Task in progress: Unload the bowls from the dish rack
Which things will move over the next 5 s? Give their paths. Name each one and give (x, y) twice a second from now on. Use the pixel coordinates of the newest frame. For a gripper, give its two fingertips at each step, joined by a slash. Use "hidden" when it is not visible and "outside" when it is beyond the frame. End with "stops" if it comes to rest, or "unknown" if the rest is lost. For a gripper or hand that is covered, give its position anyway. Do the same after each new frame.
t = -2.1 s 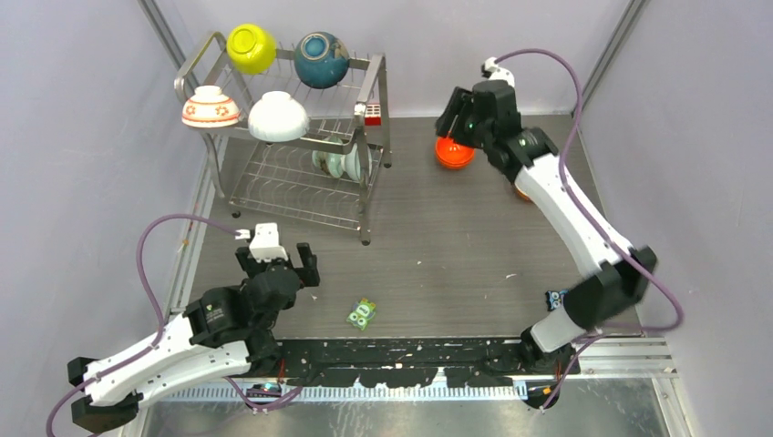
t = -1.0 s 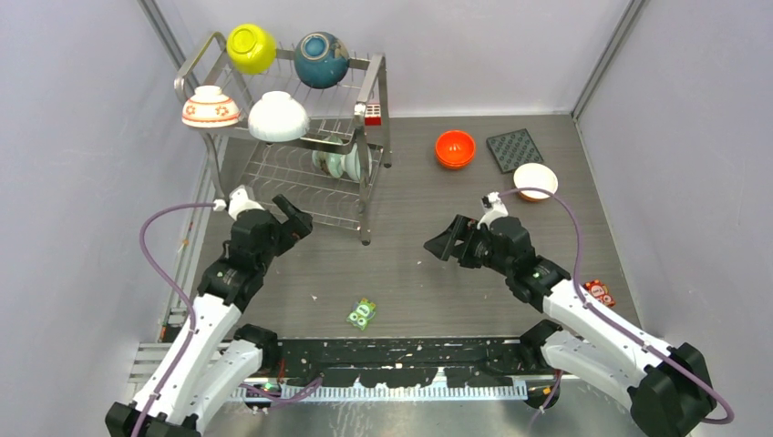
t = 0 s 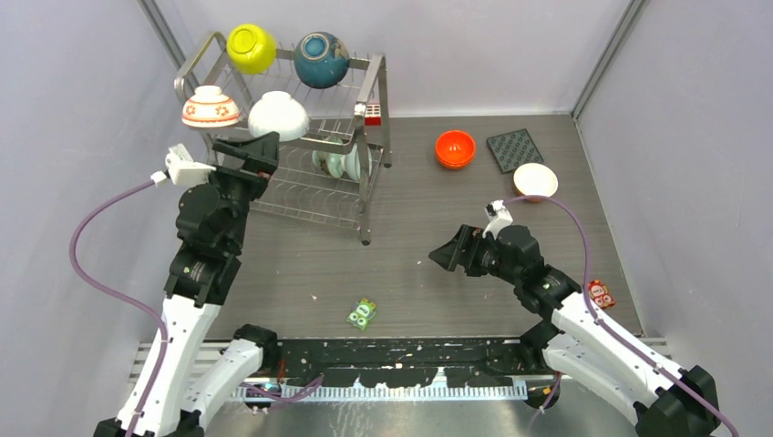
robot's left gripper: (257, 159)/(272, 133) (219, 151)/(222, 121) (258, 160)/(257, 133) (273, 164)/(270, 144) (268, 152)/(264, 137) (271, 147)/(267, 134) (271, 144)/(267, 132) (273, 139)/(268, 129) (273, 136)/(268, 127) stops

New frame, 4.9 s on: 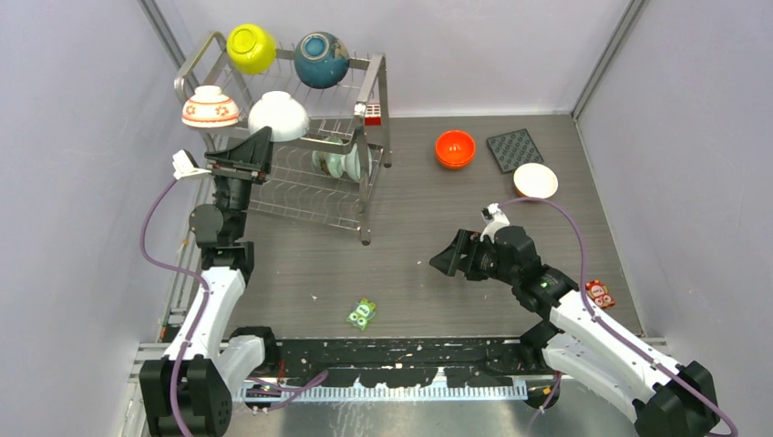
plain white bowl: (278, 117) (278, 117) (275, 116) (272, 112) (271, 107) (269, 101) (261, 87) (260, 79) (279, 98) (310, 143) (329, 187)
robot's left gripper: (270, 132)/(266, 127) (270, 132)/(268, 129) (272, 130)/(271, 130) (271, 124)/(271, 124) (269, 116)/(269, 116) (267, 108)/(267, 108) (259, 94)/(258, 94) (253, 84)/(253, 84) (282, 114)/(282, 115) (324, 168)/(325, 169) (333, 215)/(333, 216)
robot's right gripper: (432, 261)/(454, 263) (432, 261)/(454, 264) (432, 261)/(454, 264) (432, 261)/(455, 264) (433, 262)/(455, 265) (433, 263)/(456, 265) (434, 263)/(456, 265) (434, 264)/(456, 266) (435, 263)/(457, 265) (440, 244)/(464, 246) (455, 214)/(483, 218)

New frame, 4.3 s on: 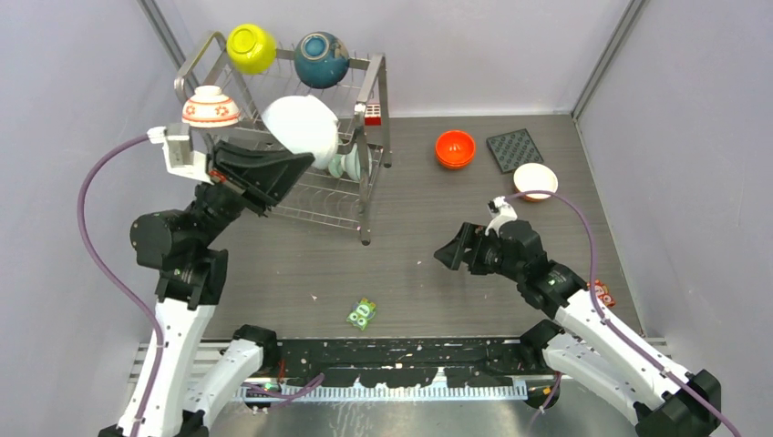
plain white bowl: (303, 129) (323, 172) (342, 215) (362, 258) (379, 283) (391, 303) (398, 315) (398, 318) stops
robot's left gripper: (311, 149)/(312, 149) (331, 204)/(332, 205) (338, 234)/(339, 234) (370, 289)/(370, 291) (373, 317)/(373, 319) (372, 323)/(371, 324) (376, 326)/(375, 327) (376, 332)/(375, 332) stops
robot's right gripper: (437, 253)/(460, 256) (451, 218)/(478, 221) (458, 218)/(487, 221) (457, 222)/(487, 226) (444, 228)/(473, 227) (432, 265)/(459, 252) (419, 285)/(440, 270) (412, 295)/(428, 284) (411, 300)/(424, 292) (414, 305)/(424, 298) (417, 307)/(419, 305)

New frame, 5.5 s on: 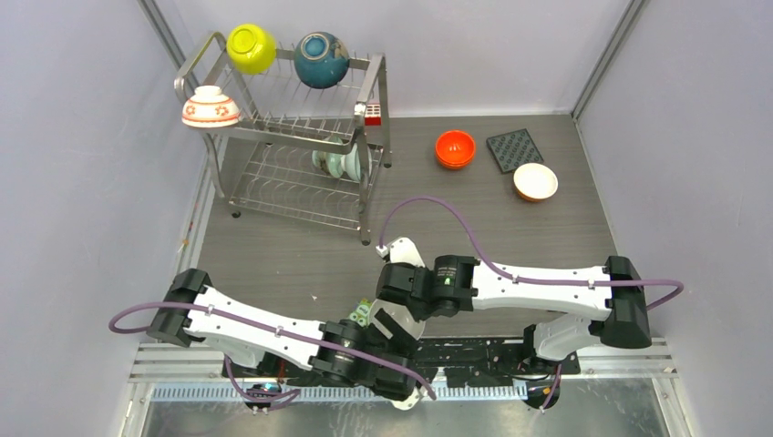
plain white bowl: (395, 319) (408, 289) (422, 268) (426, 273) (419, 276) (414, 276) (412, 276) (411, 278) (407, 277) (411, 275) (416, 273)
robot's left gripper: (387, 317)/(365, 344) (396, 305)/(380, 346) (394, 279)/(415, 320) (375, 279)/(413, 275) (375, 281)/(406, 268) (380, 287)/(395, 280) (388, 285)/(390, 284) (386, 288)/(387, 287) (383, 287)/(385, 286) (382, 289)/(387, 286) (365, 285)/(404, 275)
robot's right gripper: (419, 305)/(420, 304) (423, 280)/(425, 280) (447, 263)/(448, 263) (452, 269)/(453, 269) (444, 274)/(445, 274) (439, 271)/(440, 271) (437, 272)/(438, 272) (422, 272)/(440, 269) (425, 269)/(438, 268) (430, 271)/(434, 270) (441, 268)/(445, 268)

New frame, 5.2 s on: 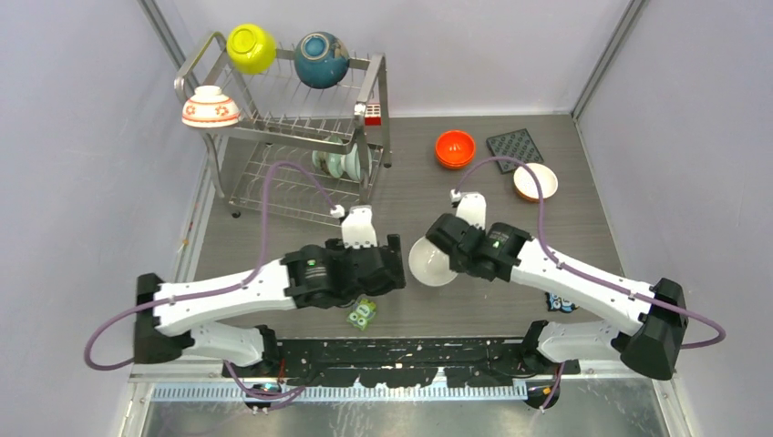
plain white bowl: (432, 261) (506, 222) (549, 227) (571, 227) (576, 215) stops
robot's left gripper: (359, 270)/(400, 268) (329, 276)/(366, 273) (329, 278)/(366, 274) (322, 281)/(357, 276) (318, 287)/(353, 279) (318, 289)/(352, 279) (318, 290)/(352, 282) (319, 289)/(353, 284) (318, 265)/(356, 267) (289, 205)/(334, 210) (243, 143)/(286, 127)
robot's right gripper: (461, 257)/(464, 257) (538, 239)/(540, 241) (569, 246)/(571, 249) (585, 249)/(586, 252) (590, 235)/(591, 237) (588, 233)/(592, 242) (584, 222)/(600, 252) (579, 190)/(602, 223) (474, 170)/(517, 180) (444, 216)/(483, 216) (427, 231)/(464, 227)

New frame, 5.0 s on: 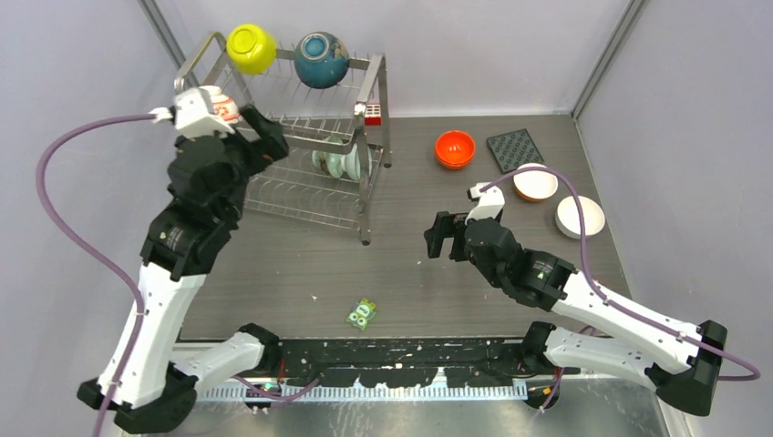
robot's left gripper: (238, 141)/(278, 123) (226, 160)/(239, 129) (221, 160)/(214, 132) (222, 140)/(213, 116) (203, 146)/(199, 122) (206, 139)/(204, 117) (207, 134)/(203, 114) (209, 133)/(204, 114) (208, 130)/(203, 114) stops
robot's right gripper: (427, 232)/(464, 228) (432, 242)/(467, 237) (434, 248)/(469, 242) stops

